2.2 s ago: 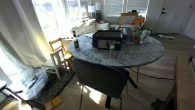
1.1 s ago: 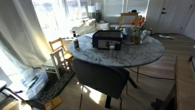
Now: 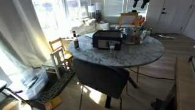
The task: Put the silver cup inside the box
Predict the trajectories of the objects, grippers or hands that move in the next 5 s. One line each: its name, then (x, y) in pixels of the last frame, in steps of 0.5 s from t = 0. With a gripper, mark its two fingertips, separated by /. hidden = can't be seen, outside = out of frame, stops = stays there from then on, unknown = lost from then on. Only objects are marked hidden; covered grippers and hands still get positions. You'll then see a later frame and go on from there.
gripper: (142, 9)/(134, 8) (136, 16)/(129, 16) (136, 16)/(129, 15) (135, 19)/(128, 19) (133, 24)/(126, 25) (130, 28)/(126, 29) (129, 29)/(125, 29) (128, 27)/(124, 28) (129, 27)/(124, 27) stops

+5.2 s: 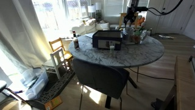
silver cup: (128, 35) (128, 35) (128, 34) (129, 30) (134, 23) (136, 13) (130, 16) (125, 19) (122, 20) (116, 23) (111, 30)
gripper: (130, 27)/(125, 27) (128, 28)/(125, 29) (127, 29)/(127, 29) (128, 24)/(128, 24) (133, 17)/(132, 18) (136, 8)/(136, 9) (131, 9)/(131, 10) (127, 15)/(127, 15) (126, 15)/(126, 15) (116, 18)/(117, 18) (113, 25)/(113, 25)

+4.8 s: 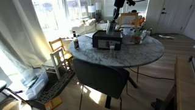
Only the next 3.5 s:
silver cup: (111, 28) (111, 33) (109, 36) (108, 37) stops
gripper: (113, 23)/(113, 23) (113, 28)/(113, 28) (110, 31)/(110, 31) (109, 33)/(109, 33) (109, 33)/(109, 33) (107, 30)/(108, 32) (110, 19)/(111, 21) (128, 5)/(127, 6)

